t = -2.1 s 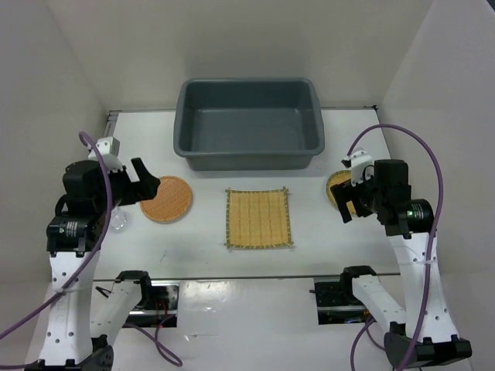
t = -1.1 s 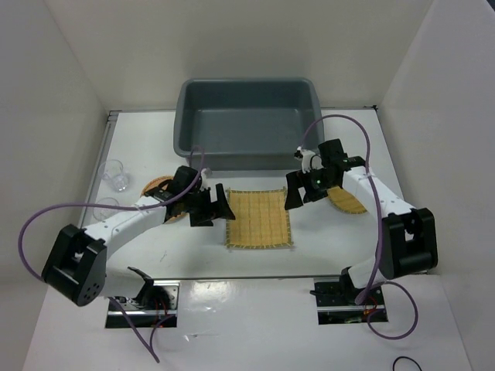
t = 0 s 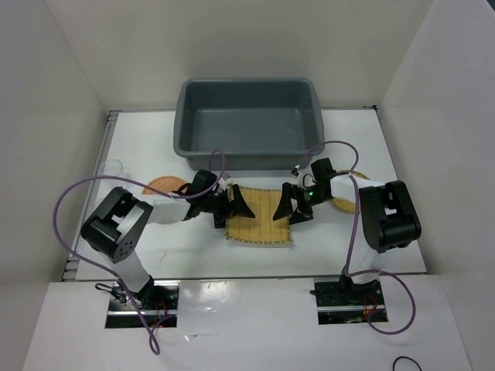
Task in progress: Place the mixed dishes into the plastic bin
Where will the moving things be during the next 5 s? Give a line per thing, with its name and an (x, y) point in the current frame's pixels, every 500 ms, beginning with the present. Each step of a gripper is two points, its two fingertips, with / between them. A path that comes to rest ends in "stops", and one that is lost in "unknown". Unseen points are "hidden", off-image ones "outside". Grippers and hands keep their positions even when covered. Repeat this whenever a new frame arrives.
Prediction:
square bamboo tray: (259, 216) (264, 216) (270, 234) (270, 218) (264, 193) (261, 181) (262, 144) (265, 115) (270, 102) (272, 125) (270, 130)
robot's left gripper: (238, 226)/(253, 217) (250, 227)/(265, 220) (257, 240)/(272, 236) (268, 213)/(281, 206) (254, 187)/(265, 175) (251, 180)/(260, 166) (251, 140)/(258, 123) (255, 121)/(261, 104) (262, 108)/(267, 91) (261, 131)/(267, 114) (260, 138)/(266, 119)
robot's right gripper: (273, 219)/(287, 223) (289, 228)/(290, 228) (286, 205)/(286, 206) (303, 188)/(304, 189) (314, 183)/(314, 185) (313, 184)/(314, 187) (316, 182)/(318, 185) (323, 174)/(328, 176) (327, 176)/(333, 180) stops

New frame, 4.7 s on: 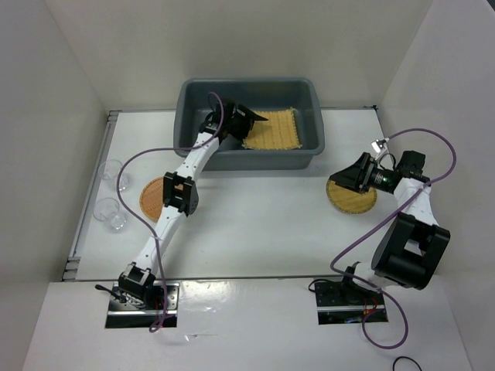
round yellow bamboo plate: (351, 192) (351, 192) (351, 192) (351, 192) (351, 192) (351, 192) (351, 192) (351, 192) (341, 190) (338, 186) (366, 154)
robot's left gripper: (261, 137)/(266, 120) (257, 137)/(264, 118) (240, 122)/(253, 105) (228, 92)/(234, 84) (222, 92)/(235, 82) (197, 91)/(223, 81) (131, 172)/(159, 158) (145, 193)/(168, 178) (153, 196)/(175, 181) (151, 201)/(171, 186) (154, 203)/(173, 188)
robot's right gripper: (330, 176)/(336, 182) (330, 177)/(335, 182) (330, 177)/(334, 182) (330, 178)/(334, 183) (326, 179)/(331, 184) (338, 172)/(353, 179) (363, 187)/(388, 192) (368, 200)/(386, 209) (356, 194)/(366, 205) (338, 200)/(338, 201) (386, 187)/(387, 187)

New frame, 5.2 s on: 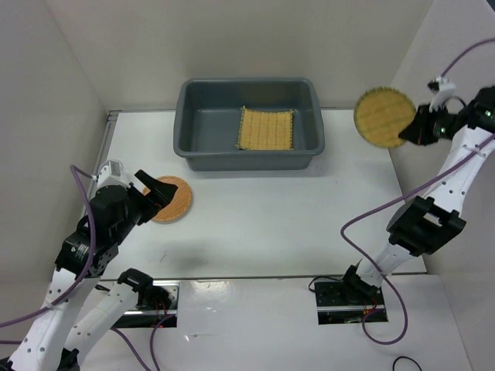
round yellow bamboo plate: (385, 117) (281, 102) (263, 129) (262, 131) (265, 135) (266, 135) stops
robot's left gripper: (156, 201)/(175, 186) (151, 205)/(169, 190) (154, 208)/(171, 194) (155, 210)/(171, 194) (154, 214)/(169, 199) (157, 217)/(173, 202) (159, 213)/(177, 200) (154, 216)/(173, 203) stops
robot's right gripper: (398, 136)/(399, 135) (288, 118)/(289, 117) (279, 138)/(280, 138) (278, 138)/(279, 137) (281, 134)/(293, 129) (288, 116)/(300, 108) (272, 117)/(274, 115) (256, 139)/(269, 121) (249, 160)/(258, 140) (255, 158)/(265, 139) (255, 148)/(268, 130)

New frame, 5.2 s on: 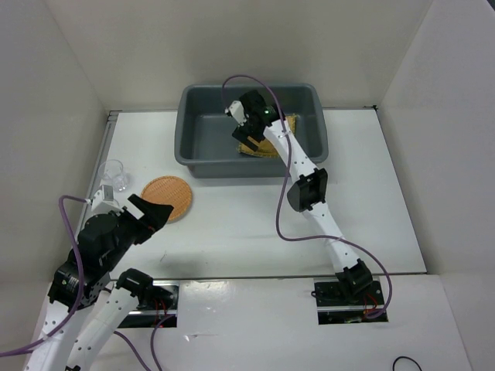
round orange woven plate: (166, 199) (166, 199) (166, 199) (168, 198) (179, 202) (206, 218) (207, 219) (207, 219) (212, 216) (210, 206) (209, 173)
robot's left gripper: (153, 219)/(171, 206) (166, 192)/(184, 175) (149, 198)/(167, 179) (162, 204)/(168, 199) (182, 202)/(182, 202) (216, 223)/(216, 223) (190, 210)/(210, 199) (178, 233)/(196, 217) (192, 232)/(203, 217) (205, 225)/(205, 225) (185, 183)/(185, 183)
robot's right gripper: (254, 148)/(266, 129) (256, 111)/(274, 90) (275, 139)/(294, 119) (289, 139)/(310, 117) (300, 136)/(323, 115) (301, 137)/(323, 116) (301, 142)/(323, 121) (301, 144)/(323, 123) (303, 148)/(324, 127) (305, 152)/(327, 131) (312, 149)/(335, 130)

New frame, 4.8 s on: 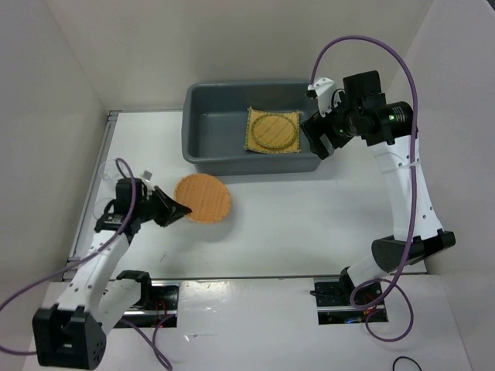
round orange woven plate: (203, 198) (222, 126) (260, 123) (273, 121) (269, 130) (267, 130) stops
clear plastic cup: (110, 214) (110, 214) (110, 214) (110, 214) (110, 214) (110, 214) (110, 214) (112, 214) (141, 188) (175, 108) (201, 122)
robot's left gripper: (190, 211)/(190, 211) (204, 140)/(204, 140) (247, 129)/(247, 129) (261, 136)/(262, 136) (245, 122)/(259, 108) (133, 130)/(159, 115) (113, 202)/(131, 182) (121, 209)/(136, 190) (139, 186)/(139, 186) (179, 105)/(179, 105) (208, 114)/(208, 114)
robot's right gripper: (312, 150)/(334, 130) (313, 148)/(335, 128) (322, 145)/(346, 126) (327, 141)/(352, 123) (328, 147)/(353, 129) (322, 148)/(346, 129) (325, 161)/(349, 142) (346, 165)/(374, 149) (347, 166)/(375, 151) (349, 166)/(377, 151) (362, 155)/(393, 141)

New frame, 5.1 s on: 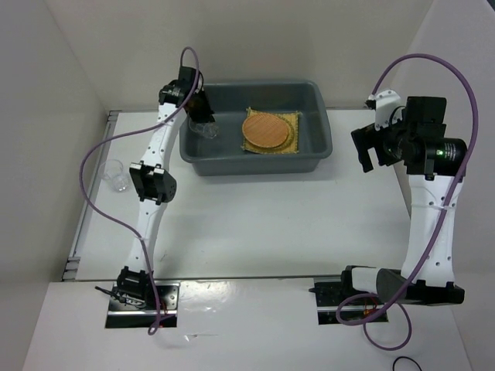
clear plastic cup: (114, 175) (114, 175) (114, 175) (114, 175) hidden hidden hidden hidden (176, 83) (208, 134) (215, 144)
robot's left gripper: (212, 119)/(212, 119) (217, 124)/(218, 124) (211, 129)/(231, 123) (148, 65)/(171, 49) (115, 145)/(133, 131) (116, 160)/(131, 147) (109, 172)/(124, 160) (128, 144)/(129, 143) (223, 58)/(224, 58) (216, 129)/(218, 129) (224, 148)/(226, 148)
robot's right gripper: (361, 158)/(393, 145) (364, 170)/(395, 157) (362, 190)/(393, 178) (364, 181)/(395, 170) (365, 158)/(395, 146) (363, 158)/(392, 146) (360, 146)/(389, 134) stops

